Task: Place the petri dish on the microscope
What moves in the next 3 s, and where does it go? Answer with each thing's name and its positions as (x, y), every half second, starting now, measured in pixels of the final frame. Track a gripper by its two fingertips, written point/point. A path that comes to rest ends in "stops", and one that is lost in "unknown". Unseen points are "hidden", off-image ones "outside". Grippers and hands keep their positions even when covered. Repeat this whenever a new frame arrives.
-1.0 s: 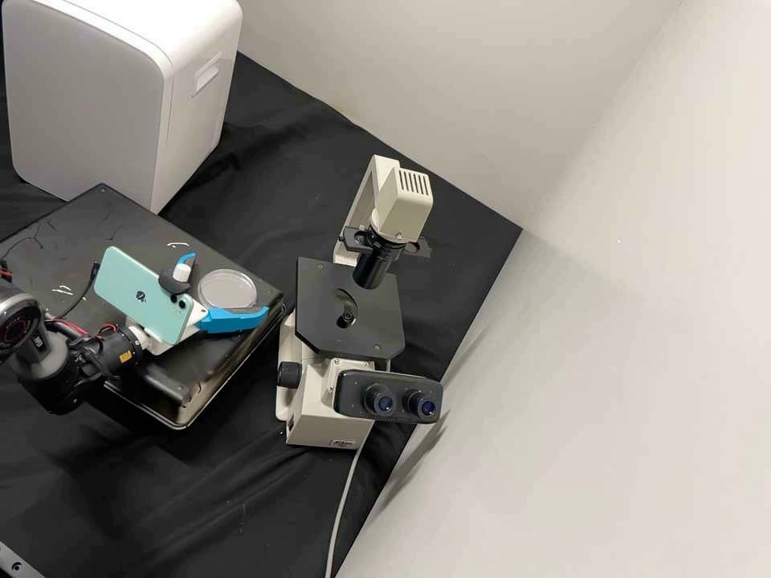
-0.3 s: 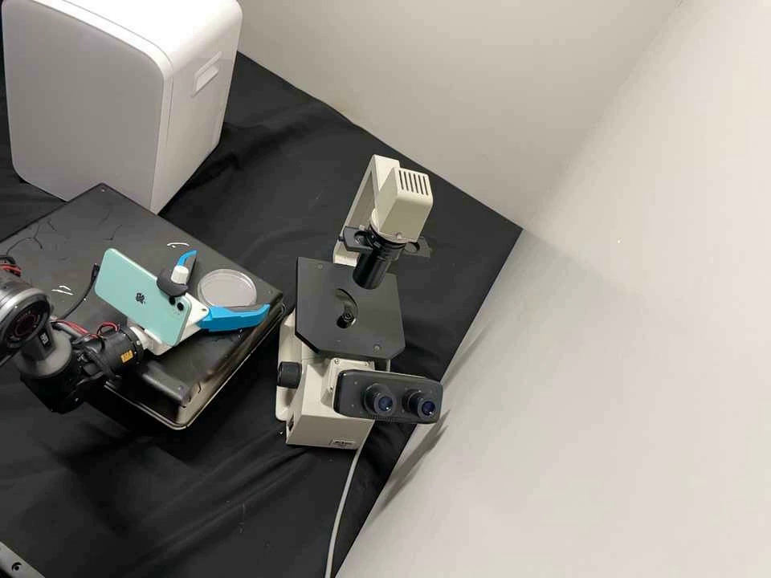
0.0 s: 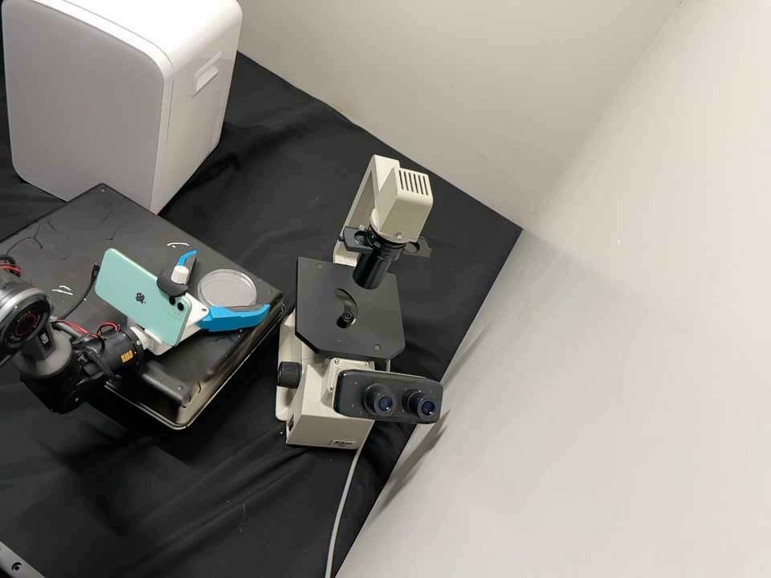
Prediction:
blue two-finger gripper: (196, 252)/(270, 305) (196, 250)/(269, 303) (200, 252)/(260, 293) (206, 253)/(258, 288) (207, 253)/(258, 287) (212, 260)/(262, 299) (216, 255)/(266, 296)

